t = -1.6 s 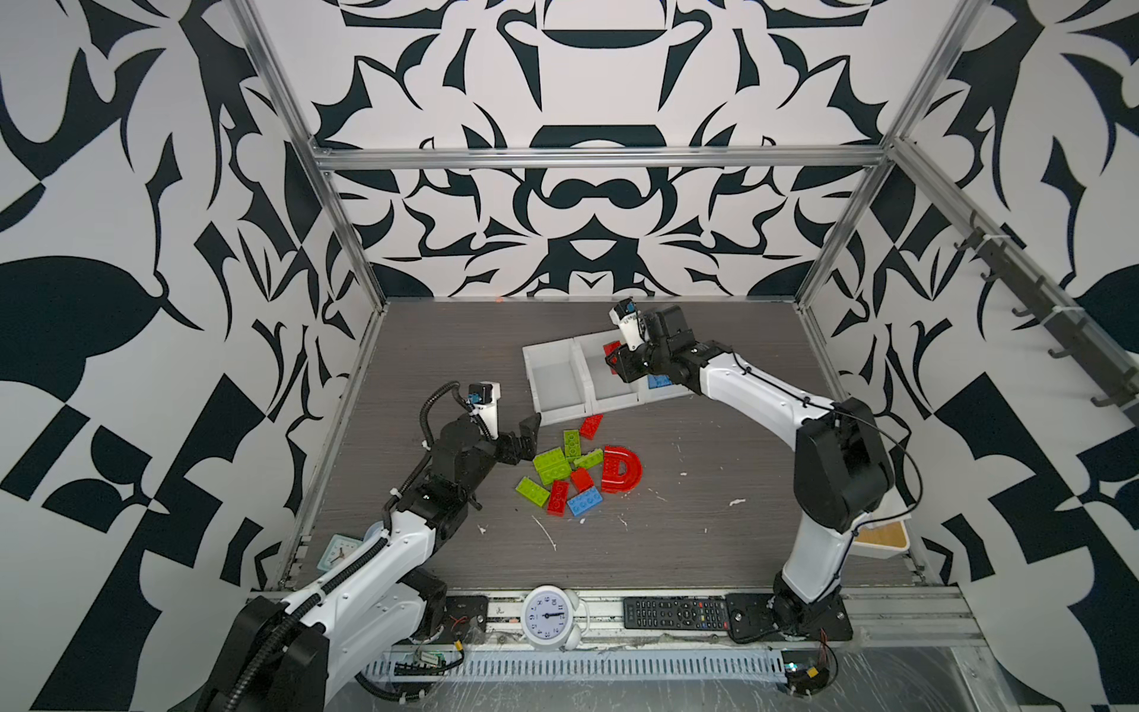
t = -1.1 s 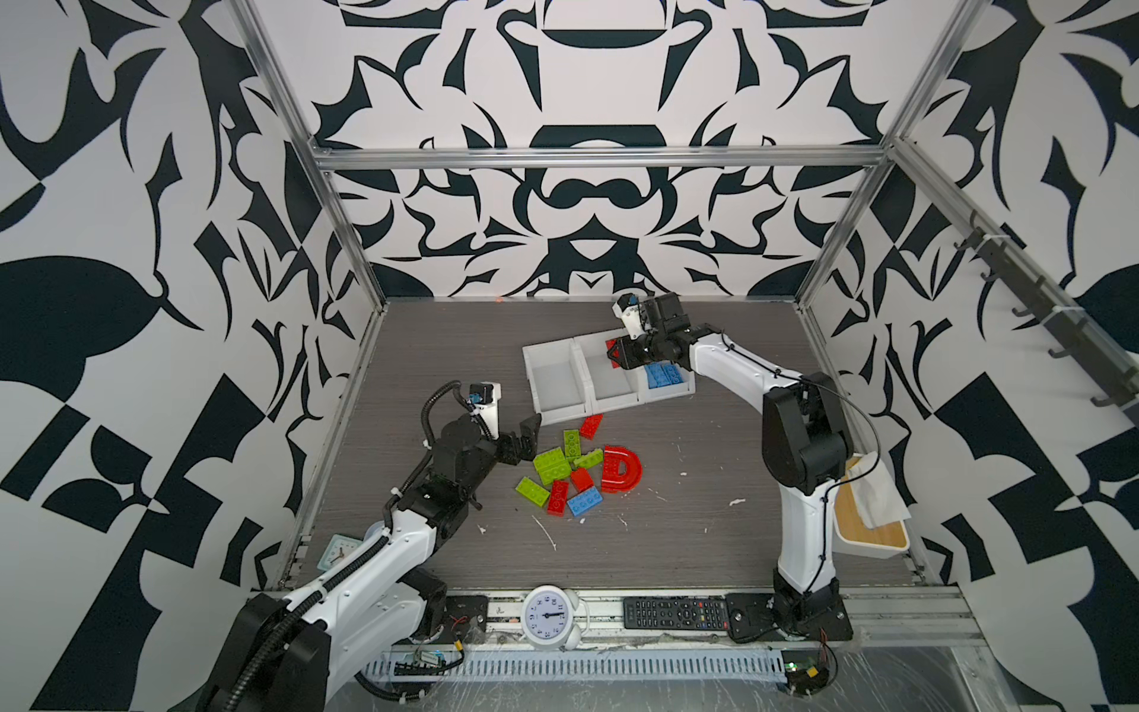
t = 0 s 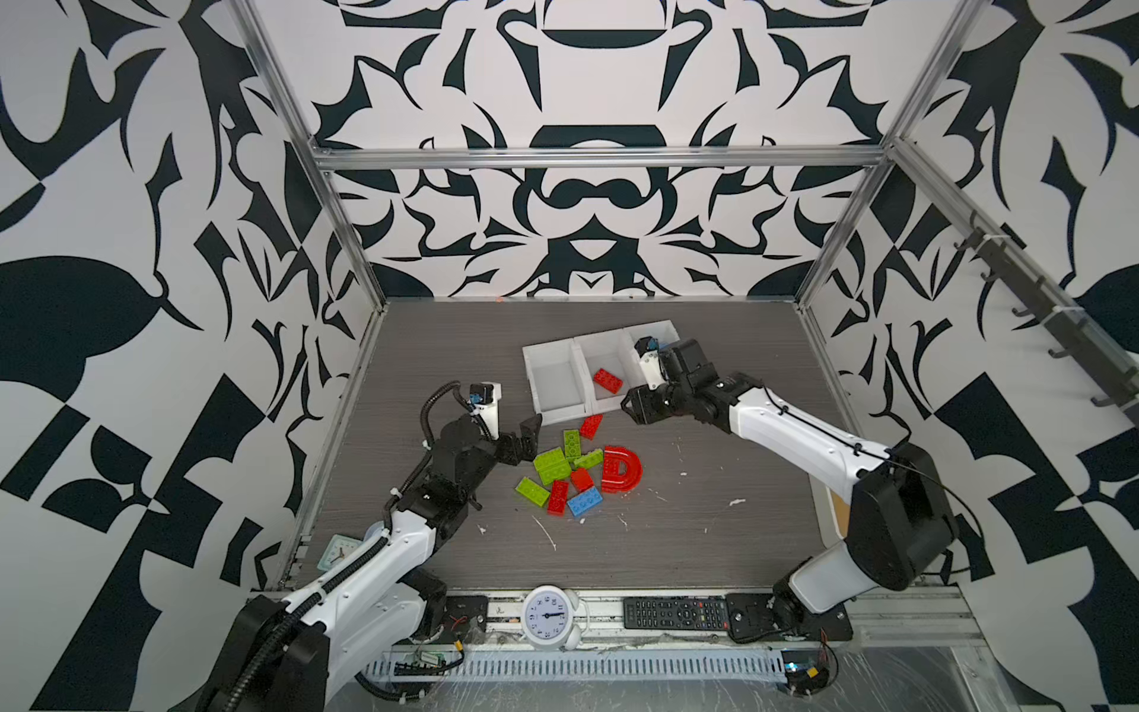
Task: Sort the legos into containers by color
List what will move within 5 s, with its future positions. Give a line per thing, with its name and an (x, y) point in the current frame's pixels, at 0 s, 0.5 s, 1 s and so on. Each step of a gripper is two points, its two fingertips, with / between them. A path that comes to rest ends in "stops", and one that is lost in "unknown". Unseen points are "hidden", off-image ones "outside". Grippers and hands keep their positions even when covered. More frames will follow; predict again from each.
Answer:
red arch lego piece: (619, 470) (619, 470) (619, 470) (619, 470) (622, 472) (625, 473) (625, 473) (625, 470) (625, 450) (641, 374) (628, 364)
robot's right gripper: (622, 407)/(642, 401) (608, 462)/(628, 455) (598, 468)/(617, 461) (602, 474)/(620, 468) (598, 476)/(618, 469) (611, 479)/(632, 471) (611, 479)/(628, 472) (611, 477)/(625, 471) (612, 452)/(626, 447) (629, 380)/(642, 376) (609, 356)/(621, 351)

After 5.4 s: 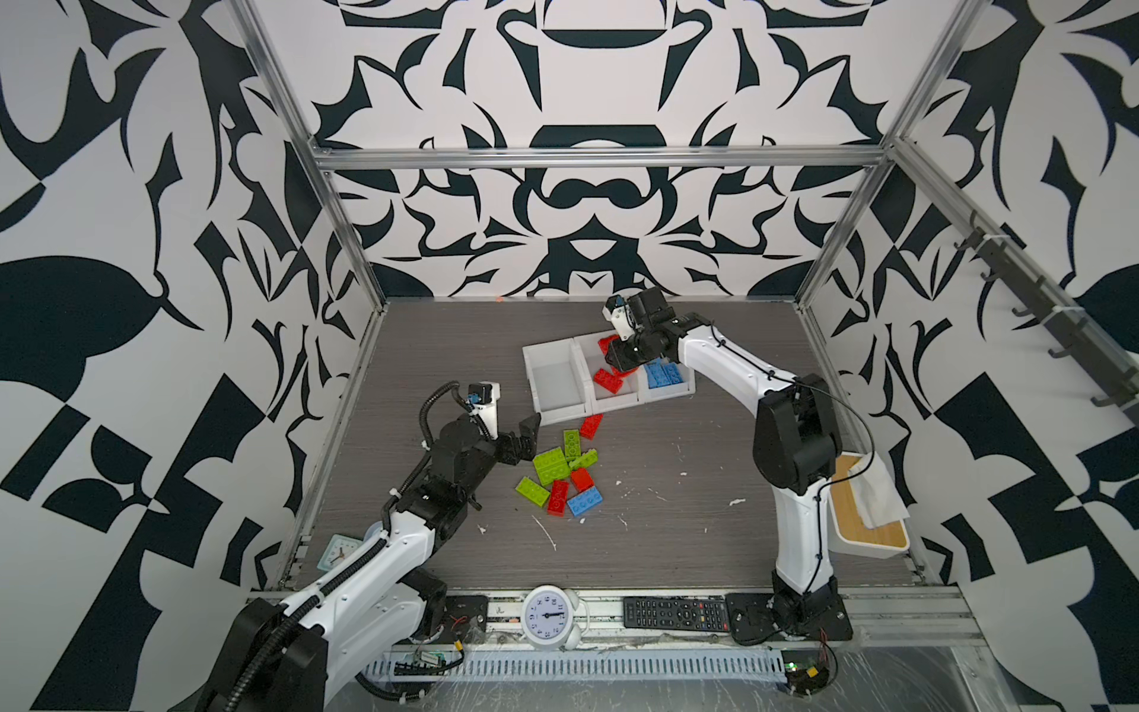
red arch lego piece: (618, 356) (610, 376) stops
small red lego brick: (582, 479) (582, 479) (582, 479) (582, 479) (582, 479) hidden hidden hidden hidden (626, 386) (622, 360)
robot's right gripper: (608, 359)/(619, 354) (601, 362)/(617, 356) (604, 383)/(625, 373) (571, 468)/(591, 452) (572, 478)/(591, 461) (573, 483)/(590, 468) (575, 480)/(588, 468) (576, 479)/(588, 470) (603, 453)/(615, 445) (619, 386)/(631, 381) (613, 356)/(624, 352)

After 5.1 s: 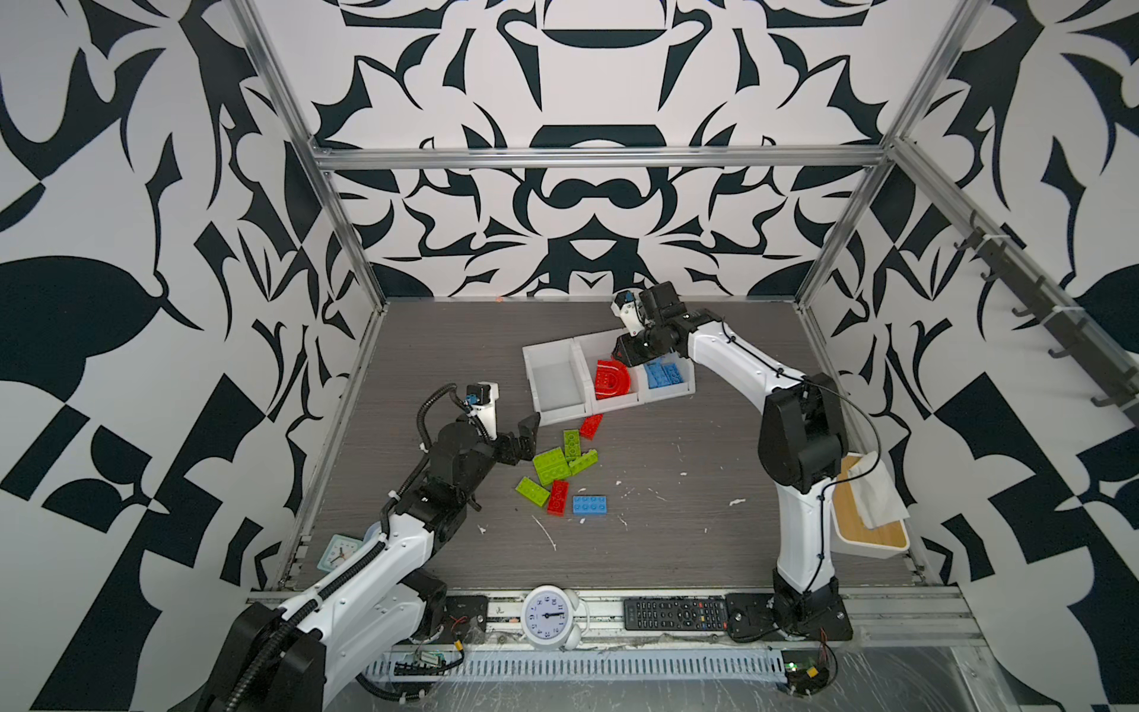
small red lego brick: (621, 354) (618, 372) (616, 388) hidden (616, 388) stops
blue lego brick: (589, 506) (589, 506) (589, 506) (589, 506) (589, 506) (589, 506) hidden hidden hidden (641, 370) (653, 346)
robot's left gripper: (495, 408)/(538, 415) (495, 409)/(538, 415) (493, 407)/(536, 414) (476, 411)/(522, 411) (464, 416)/(510, 413) (463, 417)/(509, 413) (462, 418)/(508, 414) (460, 418)/(507, 413) (466, 417)/(512, 415) (473, 418)/(519, 418) (485, 415)/(529, 417)
robot's right gripper: (613, 355)/(624, 351) (608, 354)/(625, 347) (616, 370)/(636, 363) (579, 474)/(594, 452) (580, 499)/(592, 474) (583, 513)/(593, 487) (581, 518)/(590, 494) (584, 514)/(589, 499) (585, 490)/(591, 475) (634, 380)/(644, 372) (652, 343)/(664, 339)

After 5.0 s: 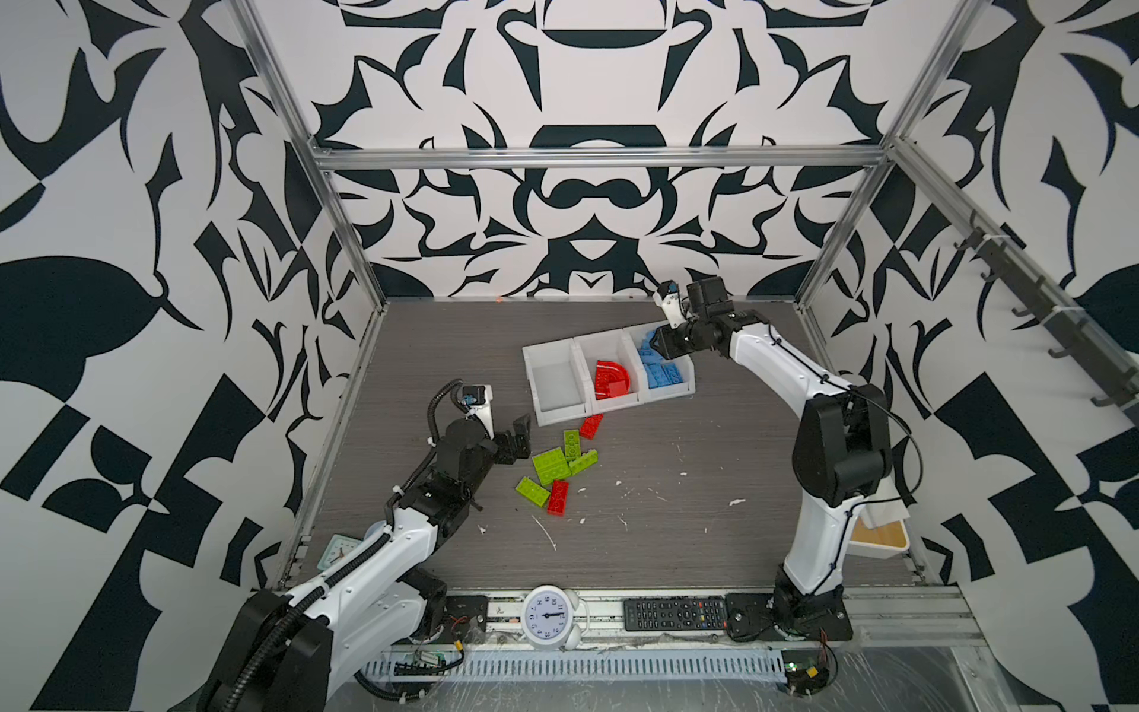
red rectangular lego brick: (557, 497) (557, 497) (557, 497) (557, 497) (557, 497) (557, 497) (557, 498) (562, 506) (573, 511) (581, 511) (582, 511)
robot's right gripper: (652, 344)/(663, 340) (653, 342)/(664, 340) (648, 341)/(669, 337) (598, 415)/(619, 407) (568, 464)/(589, 453) (557, 484)/(578, 472) (550, 496)/(571, 484) (549, 495)/(568, 485) (559, 493)/(578, 483) (562, 493)/(584, 480) (571, 507)/(589, 496)

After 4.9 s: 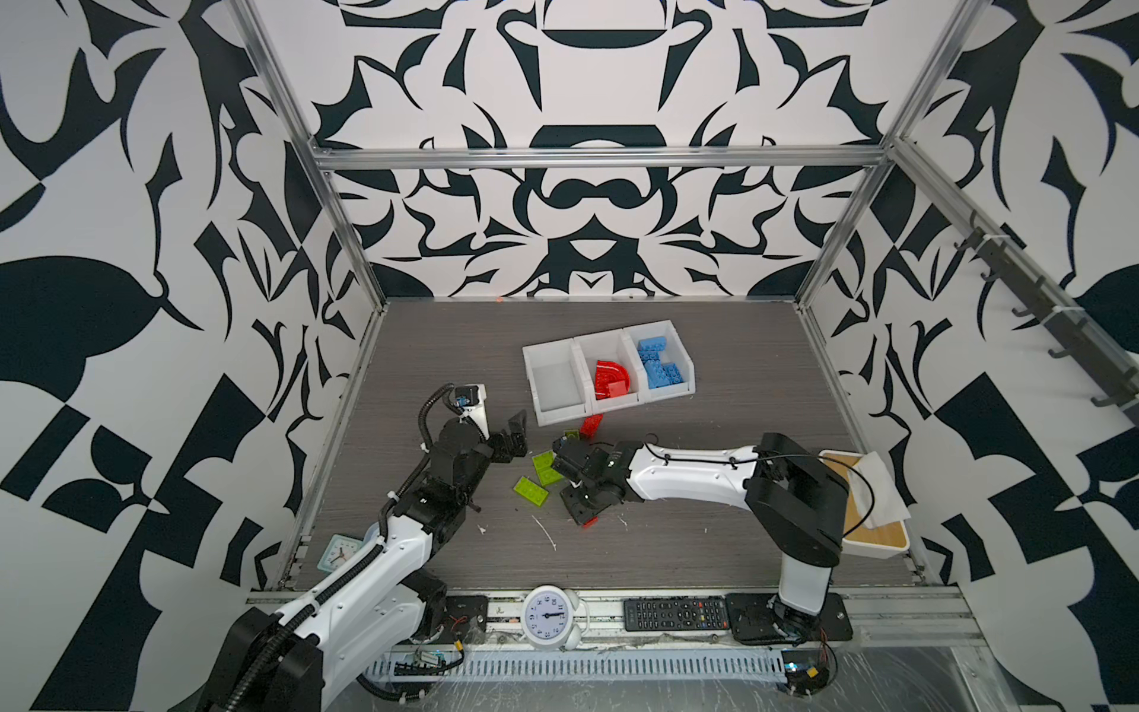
red rectangular lego brick: (582, 511) (584, 509) (593, 464) (611, 374) (620, 349) (610, 366) stops
robot's right gripper: (571, 508)/(589, 496) (571, 501)/(583, 493) (574, 469)/(587, 461) (611, 360)/(624, 355) (605, 342)/(616, 338) (595, 349)/(611, 344) (602, 362)/(623, 355) (586, 420)/(610, 415) (585, 428)/(609, 424) (583, 428)/(605, 423) (609, 445)/(632, 439)

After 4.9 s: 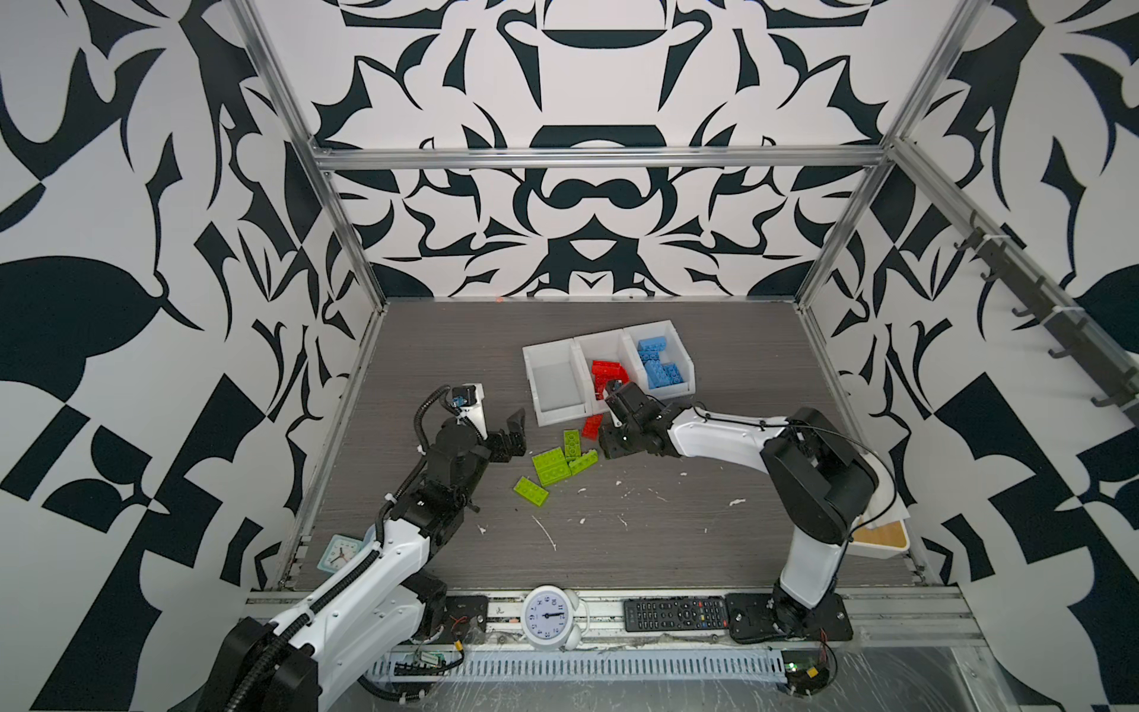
red sloped lego brick: (591, 425) (591, 425) hidden hidden (600, 424) (602, 424) (619, 425) (628, 374) (617, 349) (608, 361) (605, 358)
robot's left gripper: (477, 410)/(523, 411) (478, 410)/(523, 411) (477, 410)/(523, 411) (477, 410)/(522, 410) (477, 410)/(522, 411) (477, 410)/(522, 411) (476, 411)/(522, 411) (476, 412)/(521, 412) (477, 416)/(522, 416) (484, 412)/(528, 413) (497, 441)/(543, 439)
robot's right gripper: (602, 442)/(626, 436) (599, 431)/(623, 425) (579, 428)/(603, 422) (602, 438)/(625, 432) (598, 435)/(620, 427) (601, 432)/(614, 427) (619, 443)/(632, 437) (625, 391)/(638, 387) (616, 359)/(628, 356) (609, 361)/(630, 355) (664, 362)/(692, 351)

